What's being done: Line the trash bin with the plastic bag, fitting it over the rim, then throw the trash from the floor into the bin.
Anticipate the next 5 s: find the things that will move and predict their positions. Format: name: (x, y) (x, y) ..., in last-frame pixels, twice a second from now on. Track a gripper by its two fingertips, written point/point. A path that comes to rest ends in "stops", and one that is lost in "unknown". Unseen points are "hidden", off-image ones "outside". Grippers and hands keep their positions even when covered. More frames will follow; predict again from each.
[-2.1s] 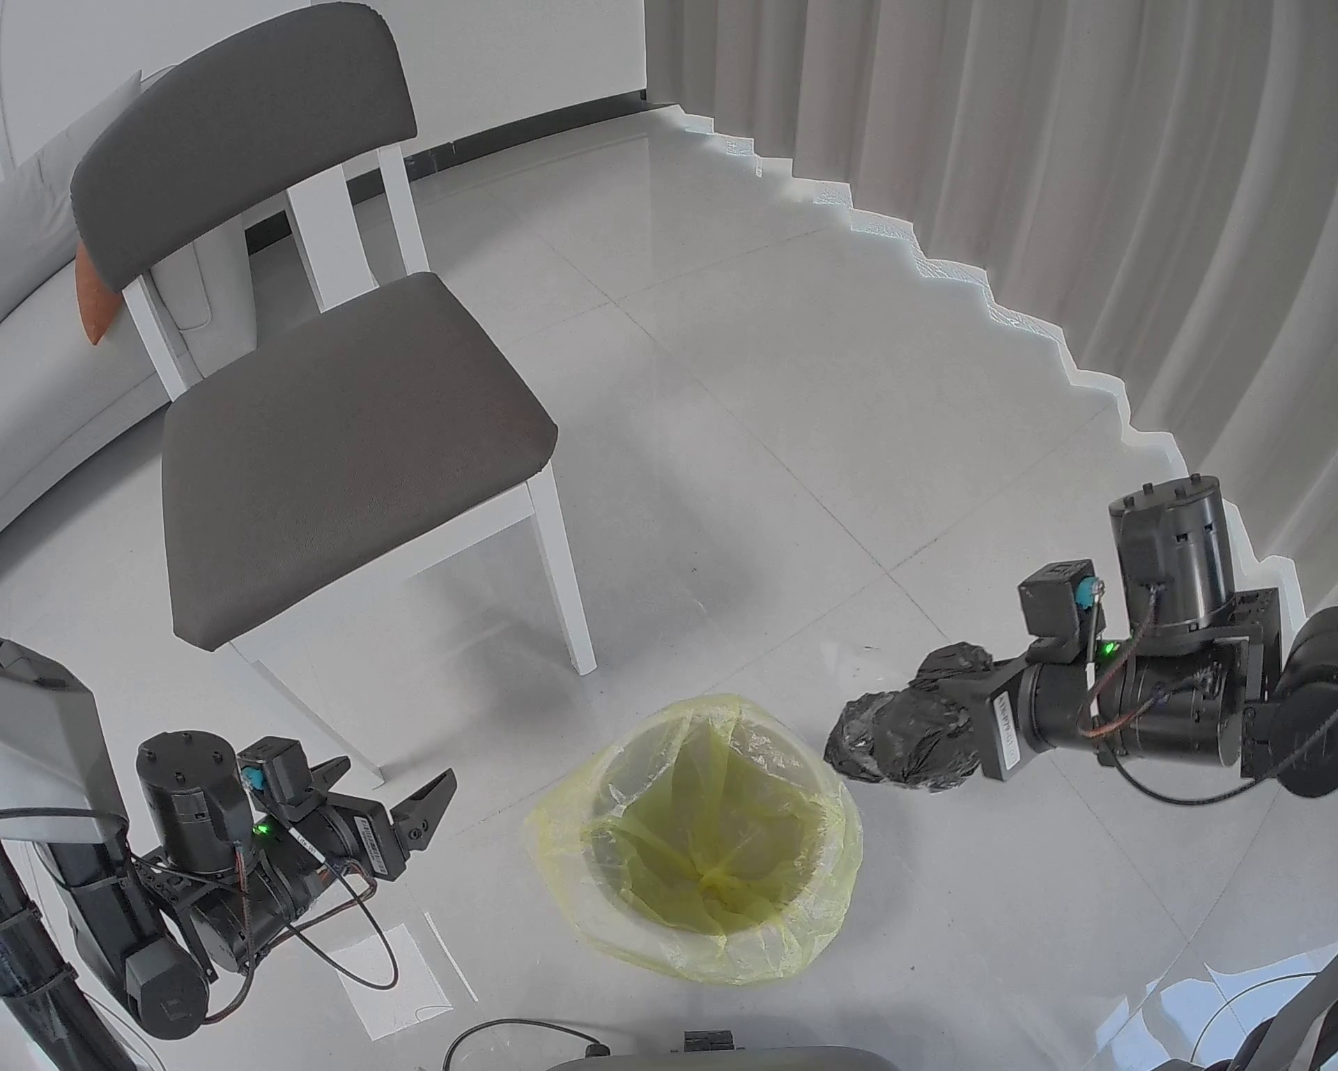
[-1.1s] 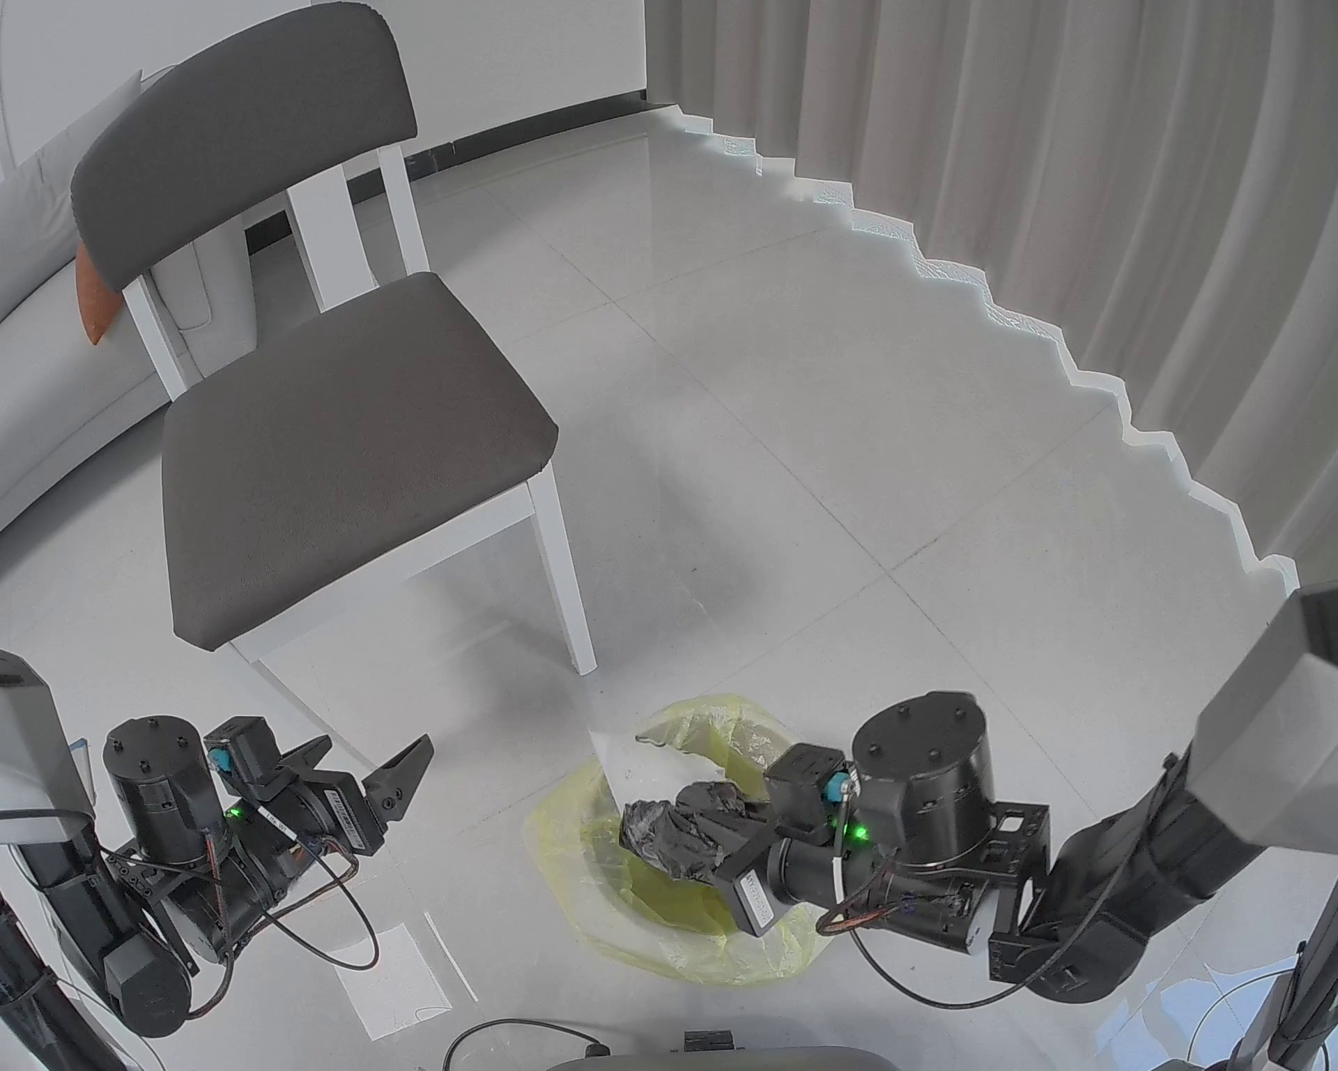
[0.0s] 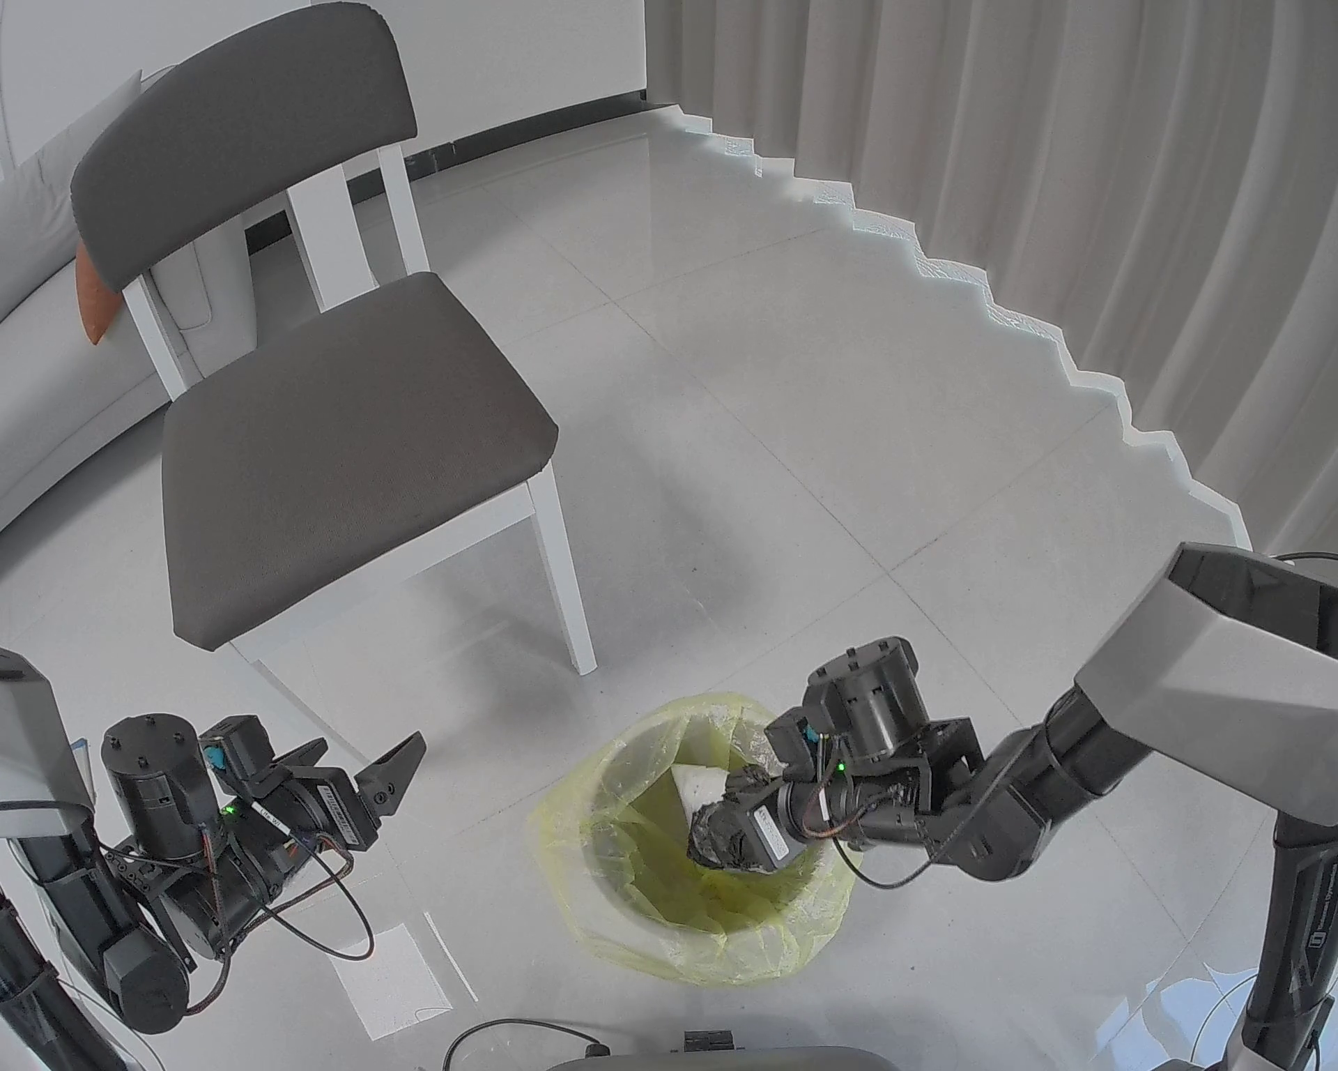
crumpled black plastic bag: (732, 828) (724, 837) (717, 845) stops
white paper scrap: (709, 799) (694, 810) (678, 822) (686, 830) stops
robot's left gripper: (328, 748)/(422, 748) (328, 744)/(419, 744) (318, 736)/(407, 733) (318, 730)/(406, 727) (318, 731)/(406, 727) (346, 756)/(438, 759) (446, 805)/(537, 834) (487, 814)/(572, 844) (502, 792)/(586, 825) (409, 701)/(498, 724) (381, 680)/(474, 704)
robot's right gripper: (743, 792)/(747, 789) (708, 817)/(712, 814) (693, 820)/(696, 817) (709, 819)/(713, 816) (670, 844)/(731, 796) (669, 839)/(743, 783) (732, 766)/(821, 707) (823, 705)/(917, 651) (836, 694)/(931, 640) (899, 644)/(993, 604) (971, 658)/(1059, 628)

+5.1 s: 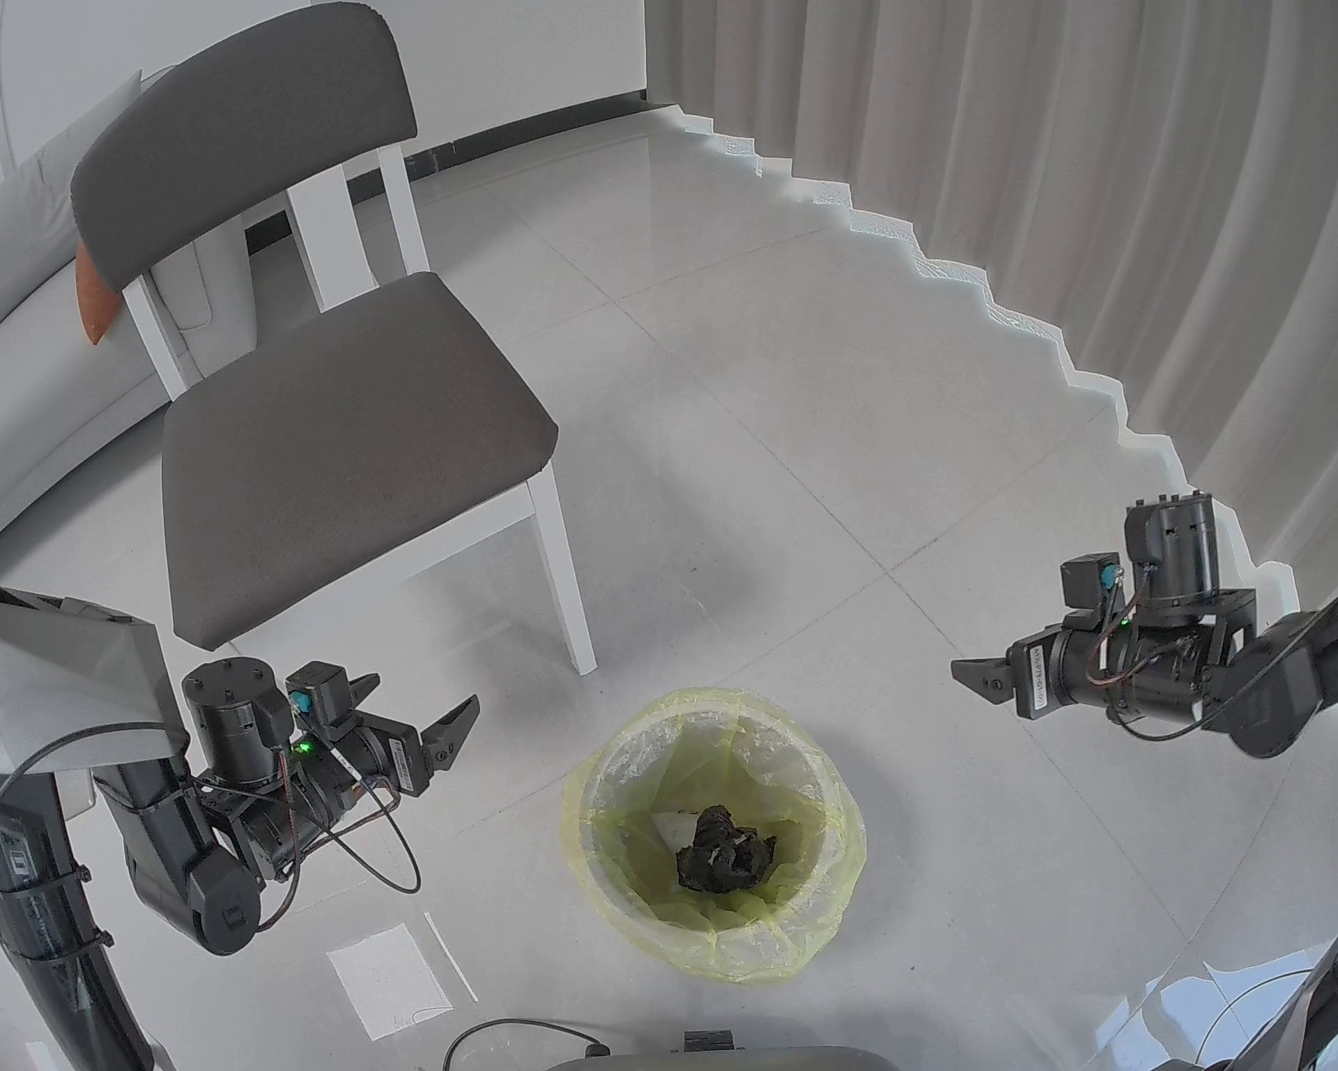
robot's left gripper: (382, 684)/(476, 709) (354, 682)/(451, 708) (352, 677)/(449, 700) (348, 674)/(445, 696) (349, 669)/(447, 692) (312, 639)/(412, 664) (220, 668)/(316, 703) (81, 765)/(163, 833) (72, 898)/(168, 948) (64, 897)/(160, 945) (63, 897)/(158, 943)
robot's right gripper: (957, 663)/(1046, 632) (867, 801)/(948, 762) (855, 843)/(929, 799) (822, 790)/(893, 752) (852, 754)/(924, 721) (984, 617)/(1066, 588) (1206, 572)/(1276, 550) outside (1270, 887)/(1337, 831) stops

